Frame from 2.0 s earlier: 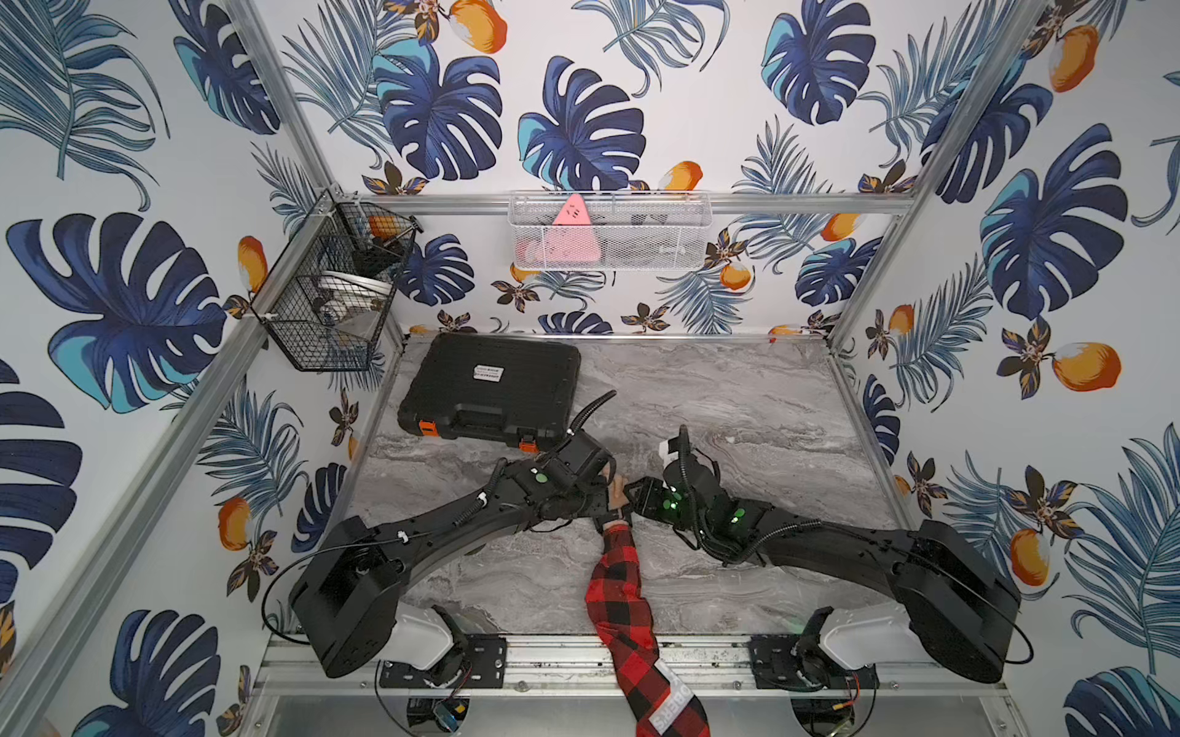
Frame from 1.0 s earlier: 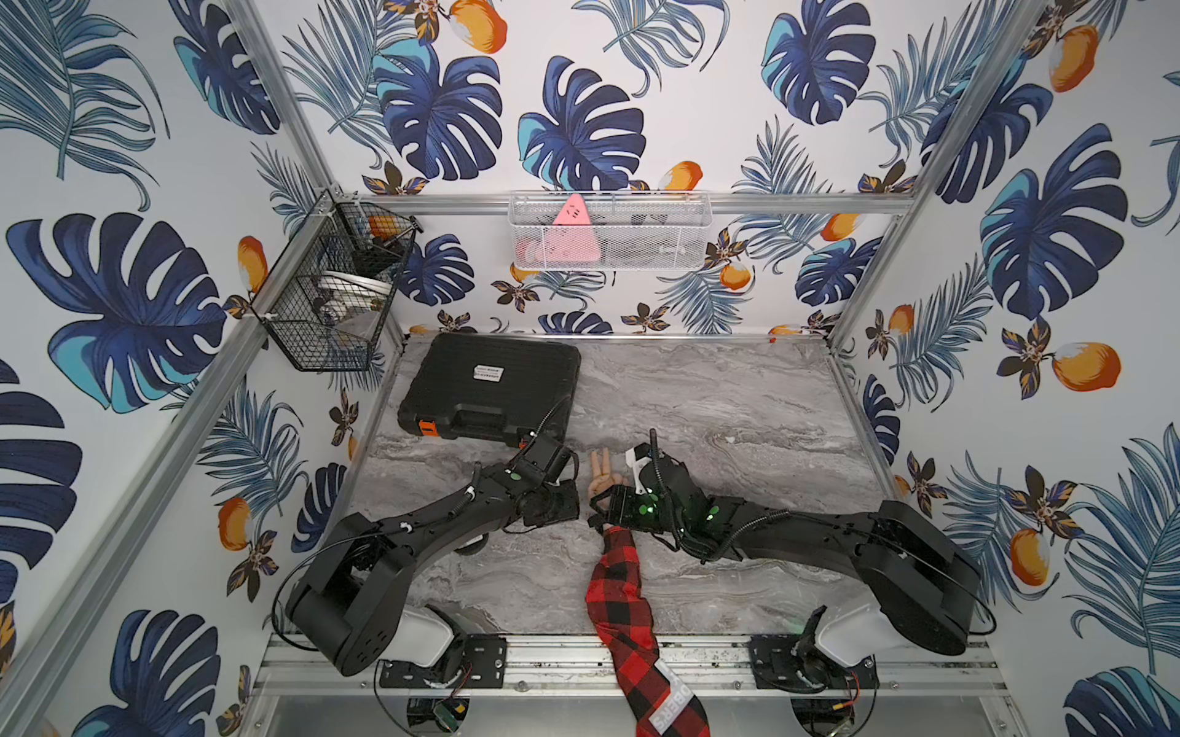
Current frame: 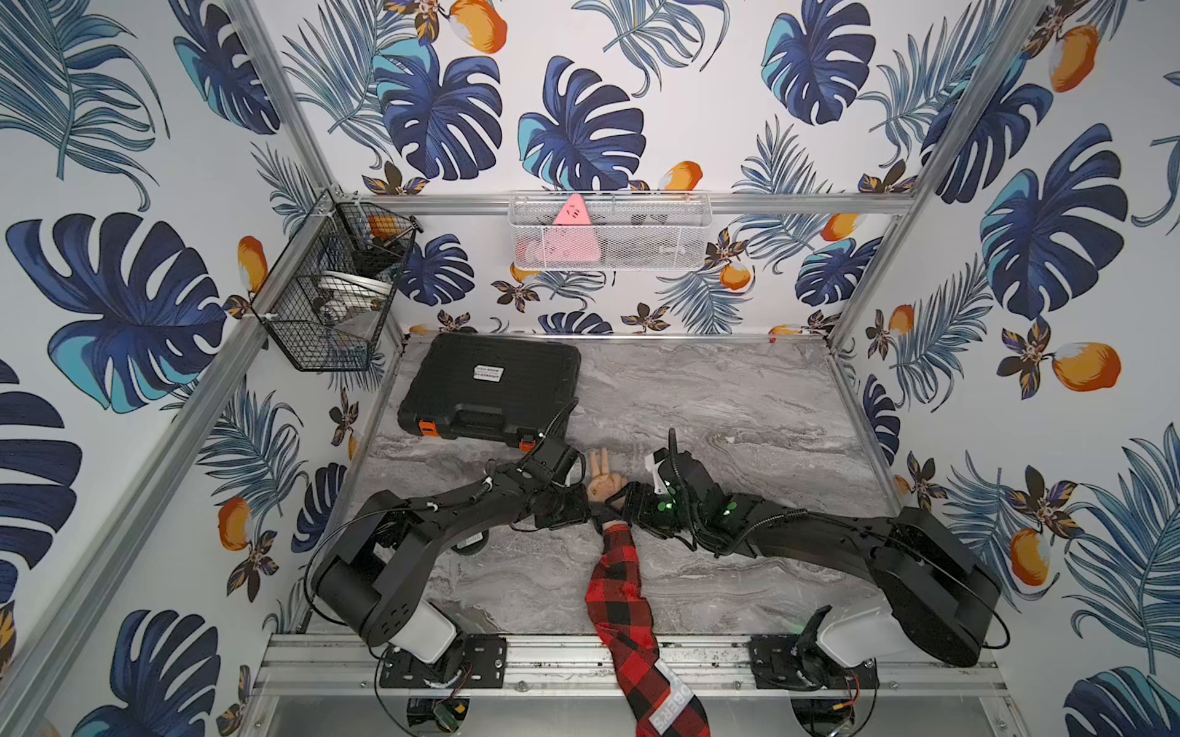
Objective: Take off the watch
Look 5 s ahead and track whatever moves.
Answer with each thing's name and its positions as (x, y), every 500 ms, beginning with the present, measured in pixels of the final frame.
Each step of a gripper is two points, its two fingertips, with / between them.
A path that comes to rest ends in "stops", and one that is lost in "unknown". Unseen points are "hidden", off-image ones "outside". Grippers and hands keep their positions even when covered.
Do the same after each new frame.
robot's left gripper: (577, 518)/(591, 515) (579, 519)/(593, 516) (578, 520)/(592, 517) (577, 513)/(593, 511) (582, 474)/(602, 482) (603, 482)/(613, 508) (610, 490)/(615, 517) (613, 502)/(616, 520) (610, 508)/(612, 522) stops
robot's right gripper: (605, 505)/(627, 517) (597, 500)/(617, 514) (592, 497)/(608, 512) (603, 482)/(618, 496) (629, 474)/(646, 488) (631, 473)/(649, 486) (630, 473)/(649, 486) (636, 483)/(656, 497) (661, 469)/(679, 484) (656, 475)/(675, 485) (641, 509)/(654, 495)

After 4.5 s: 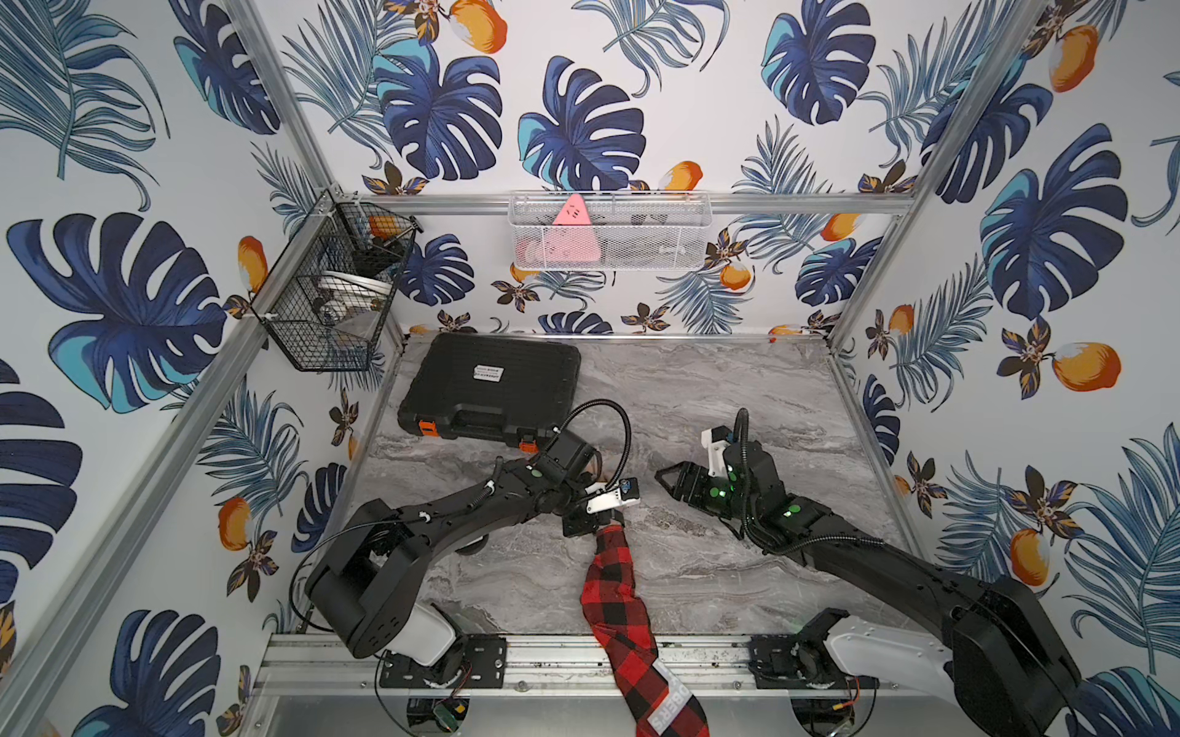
robot's right gripper: (656, 475)/(675, 485) (641, 509)/(654, 495) (625, 525)/(631, 505) (620, 523)/(623, 509) (628, 525)/(632, 511) (623, 523)/(626, 507) (621, 525)/(622, 514) (622, 520)/(624, 512) (632, 513)/(633, 508) (626, 525)/(631, 508) (620, 519)/(630, 504)

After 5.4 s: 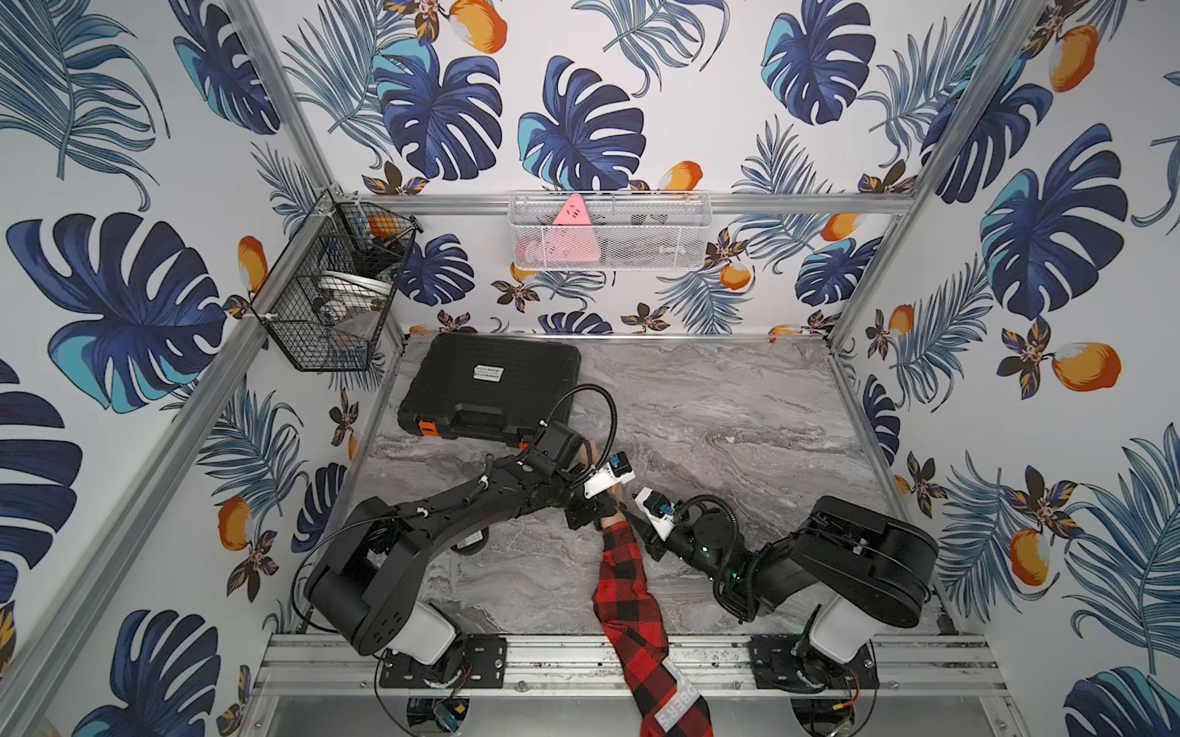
robot's left gripper: (612, 503)/(615, 513) (608, 502)/(612, 512) (613, 503)/(617, 513) (613, 497)/(617, 508) (611, 494)/(615, 504) (610, 494)/(614, 504) (605, 492)/(612, 507) (591, 469)/(612, 480) (583, 487)/(610, 486) (598, 504)/(611, 502) (603, 501)/(605, 500)
robot's right gripper: (622, 511)/(633, 497) (615, 506)/(622, 497) (619, 503)/(621, 502) (625, 499)/(626, 498) (635, 496)/(636, 495) (638, 496)/(639, 495) (648, 493)/(658, 487) (637, 466)/(666, 454) (632, 481)/(666, 478) (613, 520)/(651, 517) (619, 527)/(638, 526)

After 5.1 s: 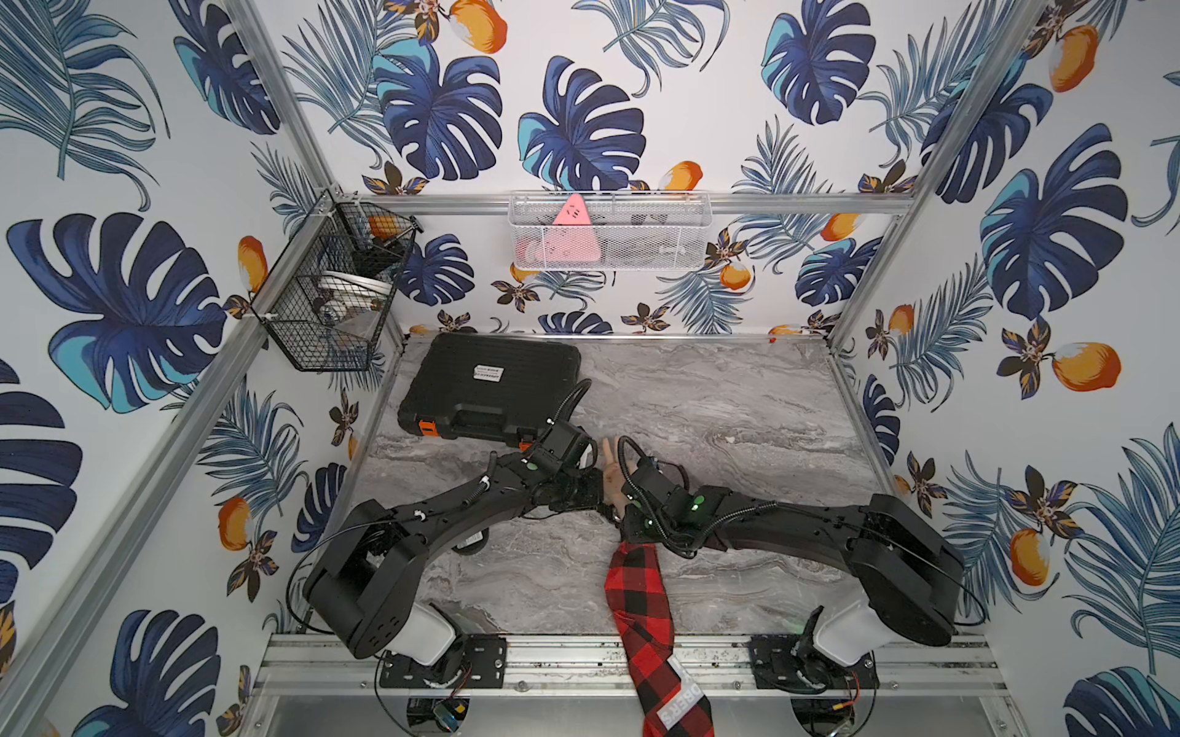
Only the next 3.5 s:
black wristwatch: (608, 505) (575, 496) (525, 492) stops
mannequin arm in red plaid sleeve: (642, 597) (664, 591) stops
robot's left gripper: (601, 498)/(603, 497) (546, 482)/(549, 482) (502, 484)/(517, 481) (478, 454)/(526, 448) (438, 455)/(487, 449) (438, 466)/(484, 458) (459, 450)/(504, 449) (462, 443)/(507, 442)
robot's right gripper: (624, 524)/(640, 523) (656, 512)/(671, 513) (655, 512)/(683, 516) (668, 467)/(712, 475) (746, 446)/(794, 457) (774, 451)/(818, 467) (769, 433)/(811, 446) (758, 434)/(799, 444)

